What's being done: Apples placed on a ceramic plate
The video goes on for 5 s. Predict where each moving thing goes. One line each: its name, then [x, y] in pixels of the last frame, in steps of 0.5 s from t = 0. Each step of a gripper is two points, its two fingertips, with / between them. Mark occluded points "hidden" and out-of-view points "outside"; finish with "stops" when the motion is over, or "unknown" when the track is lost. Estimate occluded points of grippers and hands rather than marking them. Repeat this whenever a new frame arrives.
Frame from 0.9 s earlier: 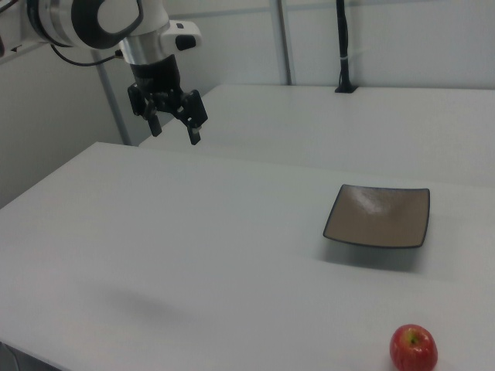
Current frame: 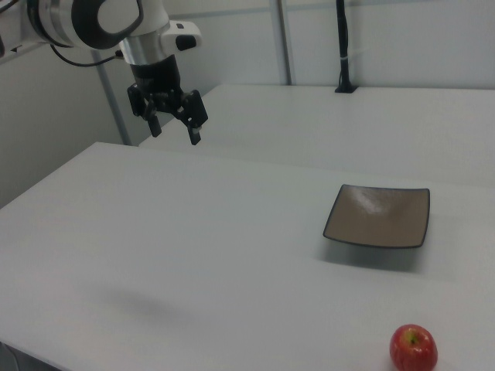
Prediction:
red apple: [413, 349] [413, 349] [413, 349] [413, 349] [413, 349] [413, 349] [413, 349] [412, 350] [410, 352] [403, 341] [379, 296]
gripper: [196, 142]/[160, 135] [201, 144]/[160, 143] [216, 151]/[174, 150] [273, 170]/[224, 168] [347, 214]/[295, 213] [392, 272]/[339, 272] [424, 312]/[370, 314] [439, 337]/[385, 341] [438, 351]/[386, 356] [435, 359]/[393, 364] [418, 325]/[376, 330]

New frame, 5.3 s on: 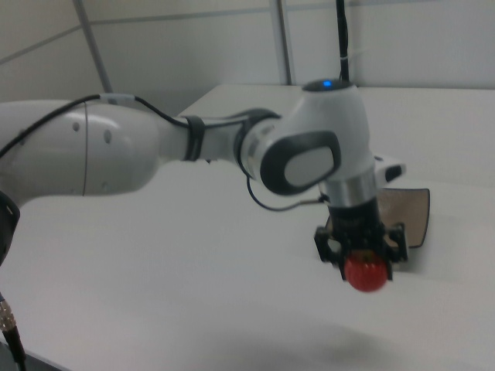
red apple: [366, 270] [358, 233] [350, 197] [359, 199] [370, 208] [372, 211] stops
gripper: [391, 280]/[350, 280] [360, 230]/[321, 227] [363, 200]/[328, 200] [383, 201]/[352, 203] [388, 216]/[360, 218] [390, 221]/[360, 221] [393, 218]/[357, 218] [389, 168]/[352, 170] [333, 136]/[296, 128] [229, 141]/[198, 125] [177, 141]/[145, 128]

